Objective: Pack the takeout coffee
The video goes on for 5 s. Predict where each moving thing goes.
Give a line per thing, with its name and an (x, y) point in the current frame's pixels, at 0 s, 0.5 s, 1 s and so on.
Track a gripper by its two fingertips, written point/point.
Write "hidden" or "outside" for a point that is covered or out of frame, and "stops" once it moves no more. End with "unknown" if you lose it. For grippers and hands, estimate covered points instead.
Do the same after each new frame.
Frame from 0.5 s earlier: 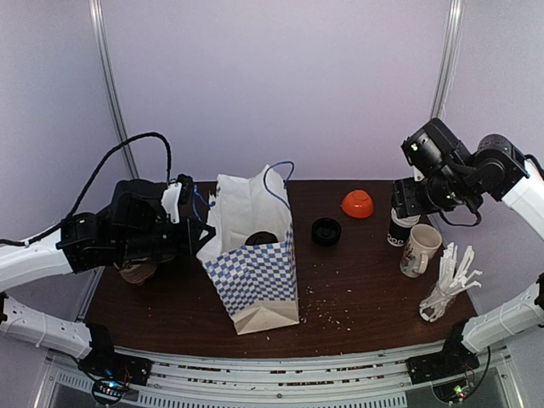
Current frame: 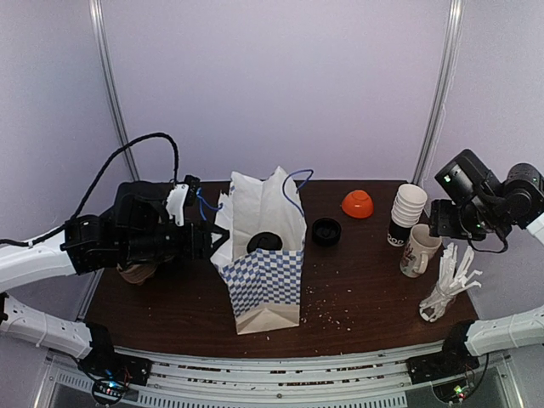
white wrapped straw: (445, 280) (445, 280) (445, 280) (445, 280) (446, 277) (448, 267) (449, 235) (430, 198) (401, 148) (385, 106) (342, 94)
robot's left gripper: (207, 231)/(228, 234) (210, 234)/(234, 239) (214, 236)/(237, 241) (216, 236)/(239, 242) (216, 236)/(239, 242) (217, 238)/(241, 244) (218, 238)/(241, 244) (215, 238)/(239, 243) (208, 233)/(236, 237) (194, 224)/(223, 224) (176, 215)/(202, 210)
robot's right gripper: (430, 221)/(457, 224) (427, 242)/(450, 243) (435, 238)/(457, 239) (440, 243)/(450, 243) (446, 240)/(446, 240) (453, 220)/(453, 220) (453, 184)/(453, 184) (447, 156)/(447, 156) (422, 107)/(422, 107) (401, 62)/(401, 62) (363, 46)/(363, 46)

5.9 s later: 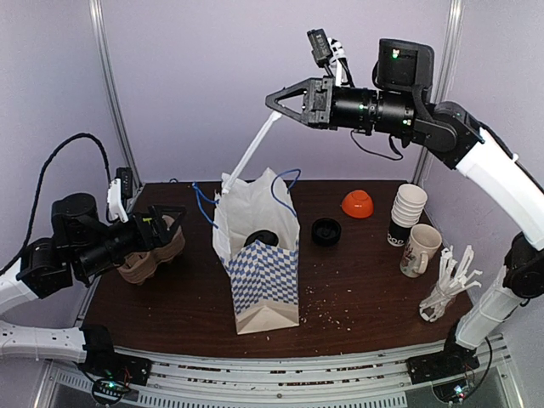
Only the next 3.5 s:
white wrapped straw: (251, 152) (240, 191) (233, 224) hidden hidden hidden hidden hidden
robot's left gripper: (159, 216)/(184, 210) (160, 217)/(185, 212) (159, 217)/(185, 212) (159, 217)/(186, 212) (151, 213)/(182, 207) (121, 186)/(151, 175) (123, 210)/(154, 206) (115, 205)/(146, 200)
robot's right gripper: (268, 101)/(268, 101) (241, 150)/(241, 150) (224, 189)/(232, 185) (229, 166)/(259, 154) (322, 184)/(351, 176) (370, 193)/(402, 198) (407, 205)/(439, 218) (399, 202)/(433, 213)

